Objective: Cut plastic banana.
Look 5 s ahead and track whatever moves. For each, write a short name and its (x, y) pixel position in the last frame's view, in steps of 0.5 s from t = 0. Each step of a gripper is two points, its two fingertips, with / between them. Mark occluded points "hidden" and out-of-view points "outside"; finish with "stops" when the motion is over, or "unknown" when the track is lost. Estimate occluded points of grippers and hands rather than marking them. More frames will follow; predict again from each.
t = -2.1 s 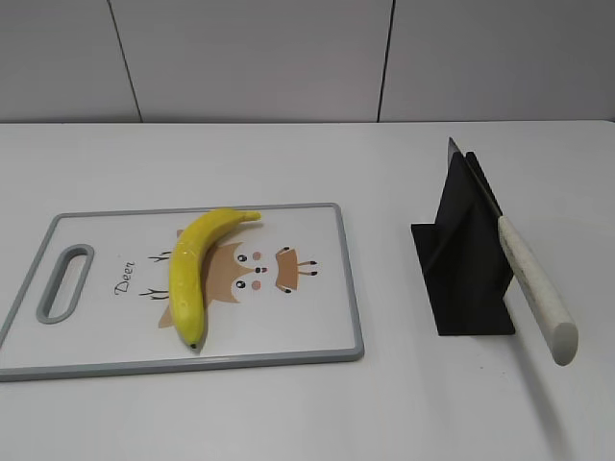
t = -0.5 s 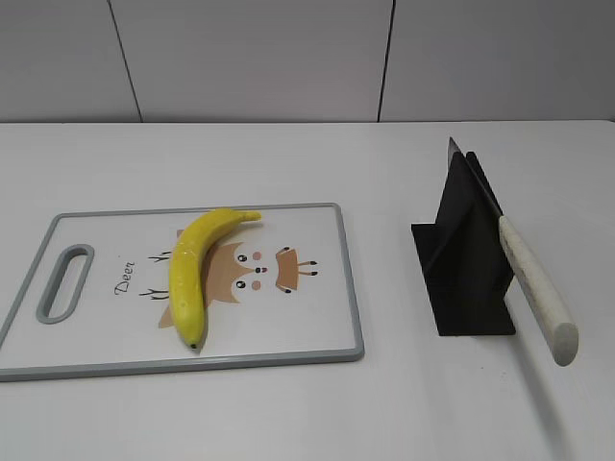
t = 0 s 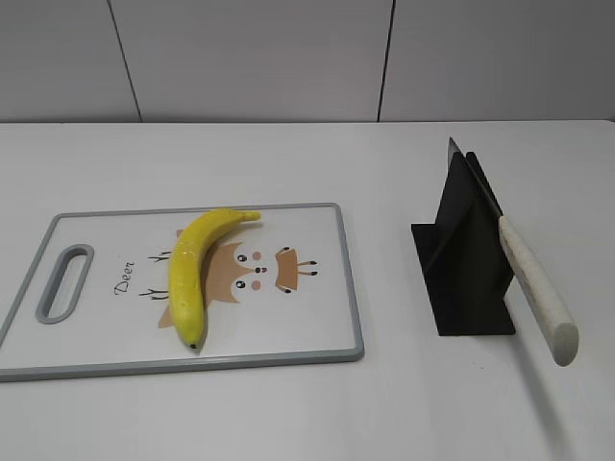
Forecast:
knife with white handle: (515, 250) (515, 250) (516, 250) (517, 246) (498, 218) (469, 178) (439, 138) (373, 131) (293, 168) (242, 173) (230, 170)
robot's left gripper: outside outside outside outside outside outside outside outside (16, 126)/(28, 193) (135, 160)/(127, 212) (136, 172)/(131, 209)
robot's right gripper: outside (533, 275)/(599, 266) (495, 306)/(555, 300) (503, 301)/(524, 301) (509, 278)/(530, 278) (542, 201)/(564, 199) (496, 154)/(509, 146) (424, 150)/(428, 138) (344, 169)/(344, 155) (296, 176)/(295, 162) (284, 172)/(284, 159)

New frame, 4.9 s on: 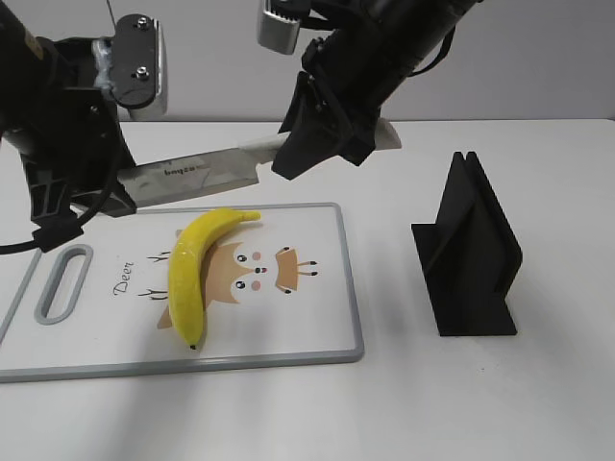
knife with white handle: (231, 170) (227, 172) (229, 176) (246, 218) (257, 235) (261, 213) (265, 191) (291, 171) (357, 157) (422, 142) (494, 144)
robot's left gripper: (137, 167)/(130, 214) (126, 190)/(126, 192) (131, 195)/(131, 195) (151, 216)/(151, 216) (169, 269)/(169, 269) (162, 266)/(162, 266) (155, 190)/(150, 233) (93, 104)/(108, 170) outside/(52, 155) outside outside
robot's right gripper: (284, 172)/(284, 159) (279, 173)/(279, 160) (284, 179)/(283, 166) (294, 213)/(294, 201) (307, 278)/(306, 267) (305, 259)/(305, 248) (307, 217)/(307, 205) (315, 173)/(319, 162) (346, 156)/(354, 147) (390, 112)/(406, 107) (491, 158)/(513, 156)

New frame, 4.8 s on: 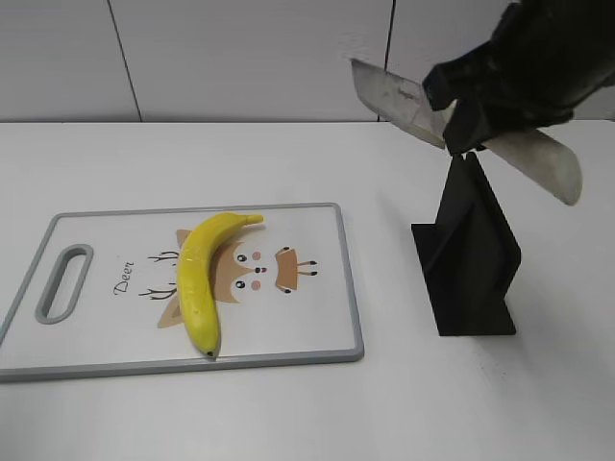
knife with white handle: (467, 132) (536, 169) (543, 196) (537, 217) (524, 236) (516, 236) (514, 239) stops
robot's right gripper: (457, 141)/(477, 137) (540, 190)/(564, 190) (539, 201)/(563, 204) (528, 215)/(551, 218) (508, 246)/(530, 248) (499, 249)/(520, 250) (485, 247)/(535, 248) (483, 218)/(554, 214) (560, 274)/outside outside outside

